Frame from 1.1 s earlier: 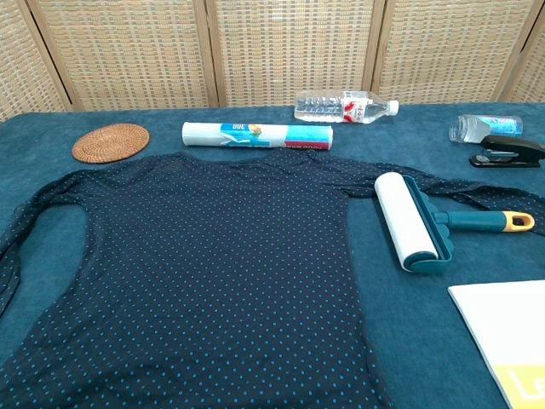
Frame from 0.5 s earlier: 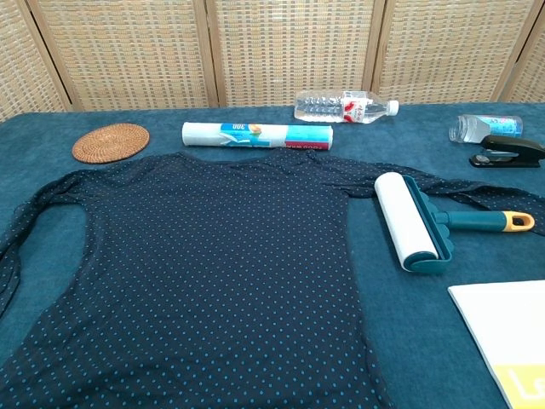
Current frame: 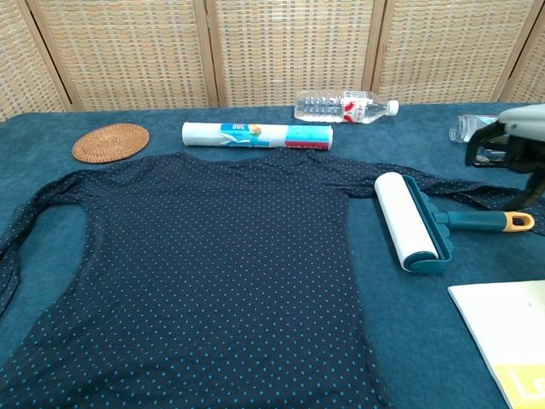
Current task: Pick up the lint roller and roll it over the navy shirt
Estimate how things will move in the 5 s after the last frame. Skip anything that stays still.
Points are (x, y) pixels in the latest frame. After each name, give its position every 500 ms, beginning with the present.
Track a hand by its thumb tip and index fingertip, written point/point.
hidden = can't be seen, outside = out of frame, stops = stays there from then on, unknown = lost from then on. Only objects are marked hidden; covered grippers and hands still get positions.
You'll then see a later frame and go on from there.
teal lint roller with white roll: (433, 222) (433, 222) (433, 222) (430, 218) (405, 201) (365, 181) (338, 205) (262, 250) (221, 297) (270, 262) (326, 219)
five-fingered robot hand: (504, 209)/(469, 164) (467, 228)/(442, 193) (473, 232)/(452, 206) (469, 224)/(456, 205) (451, 195)/(437, 178) (409, 159)/(393, 144) (379, 180)/(364, 170) (308, 218)/(290, 209) (272, 257)/(250, 247) (313, 223)/(293, 214) (365, 187)/(346, 180)

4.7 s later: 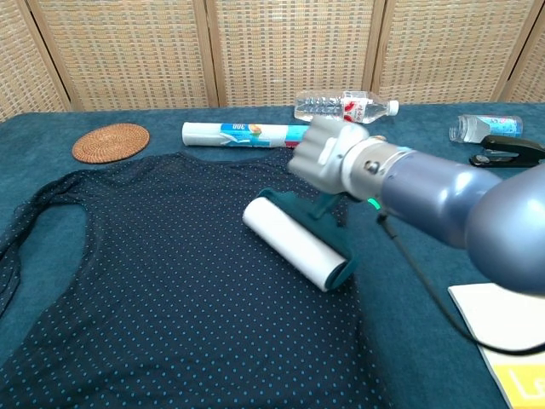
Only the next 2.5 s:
teal lint roller with white roll: (308, 230) (337, 212) (292, 251) (242, 300) (257, 289) (327, 235)
five-fingered robot hand: (347, 195)/(328, 187) (377, 182)/(359, 175) (330, 217)/(310, 210) (278, 261)/(256, 253) (292, 252)/(271, 244) (367, 205)/(347, 196)

